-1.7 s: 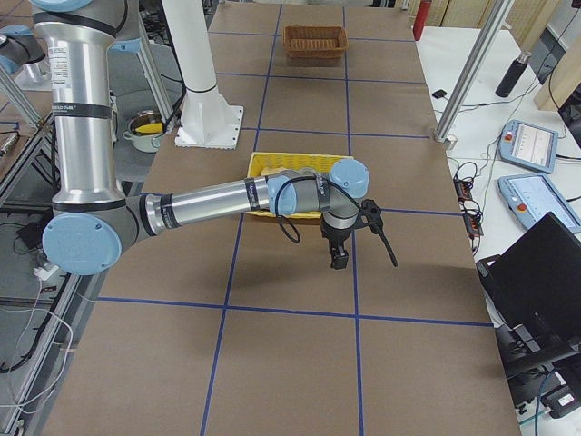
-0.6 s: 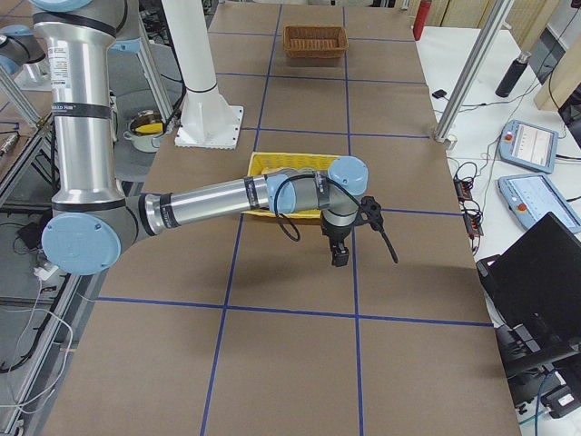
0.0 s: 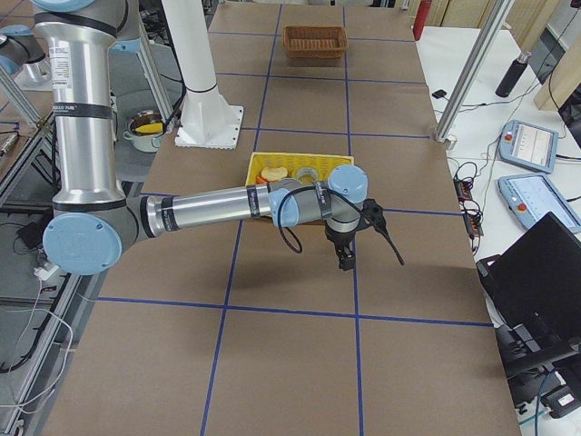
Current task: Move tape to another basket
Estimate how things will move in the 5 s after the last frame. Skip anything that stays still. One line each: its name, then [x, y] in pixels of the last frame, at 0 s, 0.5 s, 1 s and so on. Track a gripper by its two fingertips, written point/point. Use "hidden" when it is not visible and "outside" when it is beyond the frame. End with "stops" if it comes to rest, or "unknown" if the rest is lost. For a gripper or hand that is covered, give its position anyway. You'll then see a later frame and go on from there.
yellow tape roll: [307, 175] hidden hidden hidden hidden [307, 175] [310, 173] [313, 169] [315, 153] [314, 127] [313, 101]
robot's left gripper: [336, 0]/[331, 8] outside/[330, 7] outside/[330, 7] outside/[330, 8] [334, 1]/[330, 8] [334, 1]/[330, 8] [334, 0]/[330, 8] [334, 0]/[331, 8] [334, 0]/[331, 8] [338, 6]/[337, 13] [339, 22]/[340, 26]
robot's right gripper: [331, 239]/[342, 266] [329, 235]/[341, 261] [325, 205]/[339, 227] [316, 175]/[329, 193] [311, 176]/[323, 189] [309, 175]/[321, 188] [310, 177]/[317, 186] [314, 178]/[317, 183] [323, 164]/[324, 169] [325, 139]/[325, 144] [317, 116]/[317, 122]

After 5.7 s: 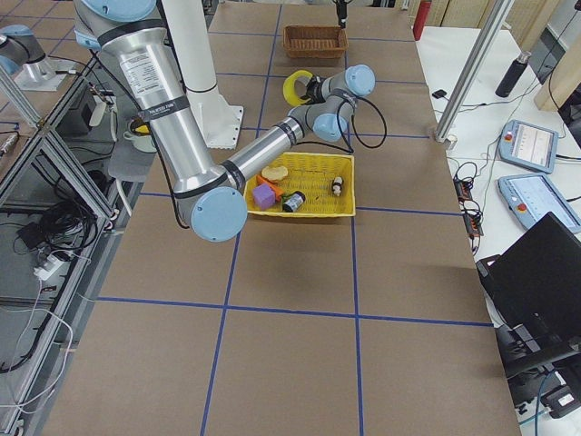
yellow tape roll: [299, 88] [303, 85] [308, 81] [309, 70] [308, 60] [307, 53] [304, 52] [301, 52] stops
robot's left gripper: [339, 28]/[342, 31] [340, 29]/[343, 32] [340, 31]/[343, 33] [328, 44]/[334, 40] [321, 43]/[329, 31] [310, 46]/[319, 28] [300, 46]/[310, 27] [299, 46]/[310, 25] [300, 48]/[311, 28] [299, 48]/[308, 31] [302, 44]/[304, 39]
robot's right gripper: [303, 99]/[303, 105] [315, 102]/[316, 107] [310, 91]/[310, 97] [307, 80]/[306, 86] [308, 75]/[306, 80] [303, 63]/[301, 68] [301, 63]/[298, 68] [297, 64]/[294, 68] stops

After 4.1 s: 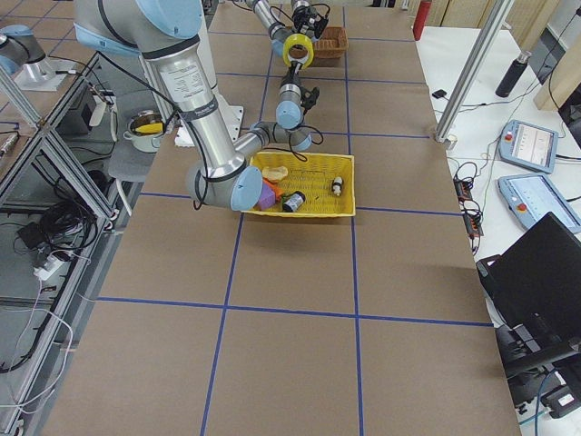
yellow tape roll: [299, 52] [298, 51] [298, 51] [310, 46] [332, 35] [348, 27] [346, 21] [342, 19] [334, 22] [327, 25] [324, 31]
robot's left gripper: [300, 48]/[310, 29] [300, 47]/[307, 34] [302, 44]/[304, 39] [306, 44]/[309, 39] [333, 35]/[335, 30] [352, 25]/[353, 23] [347, 23]/[347, 23] [337, 24]/[337, 25] [329, 28]/[330, 30] [323, 33]/[323, 34] [323, 36]/[323, 38]
robot's right gripper: [294, 62]/[291, 67] [294, 63]/[291, 67] [297, 60]/[290, 71] [302, 62]/[292, 80] [317, 84]/[313, 106] [343, 119]/[344, 144] [351, 171]/[356, 197] [354, 218]/[364, 244] [347, 237]/[356, 265] [344, 254]/[356, 281] [343, 259]/[356, 286]

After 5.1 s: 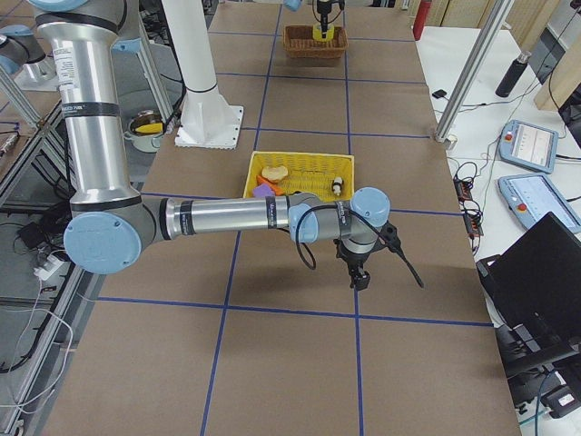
robot's left gripper: [322, 38]/[322, 40] [320, 44]/[320, 46] [318, 46]/[318, 48] [317, 47]/[317, 50] [317, 45]/[317, 49] [323, 35]/[322, 38] [332, 17]/[330, 22] [336, 3]/[333, 12] outside/[332, 5] outside outside
robot's right gripper: [341, 258]/[354, 285] [329, 249]/[340, 276] [326, 248]/[337, 277] [327, 246]/[338, 275] [329, 244]/[341, 272] [332, 242]/[344, 270] [332, 247]/[343, 275] [333, 250]/[344, 279] [335, 249]/[346, 278] stops

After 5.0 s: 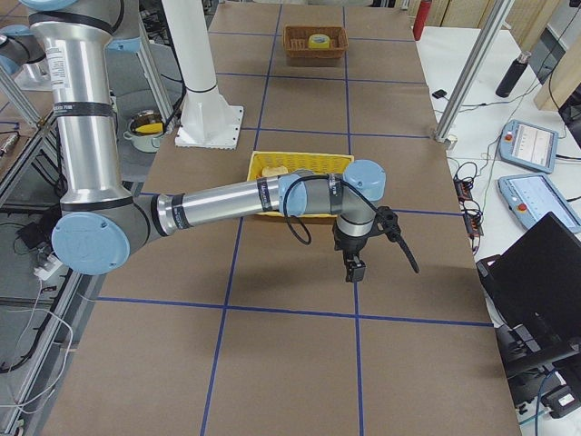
robot's right gripper: [338, 251]/[349, 279] [337, 248]/[347, 278] [329, 252]/[338, 281] [327, 253]/[336, 282] [329, 253]/[338, 282] [325, 252]/[334, 282] [328, 252]/[338, 281] [335, 241]/[346, 269] [335, 242]/[345, 271] [331, 250]/[341, 278] [326, 249]/[335, 278]

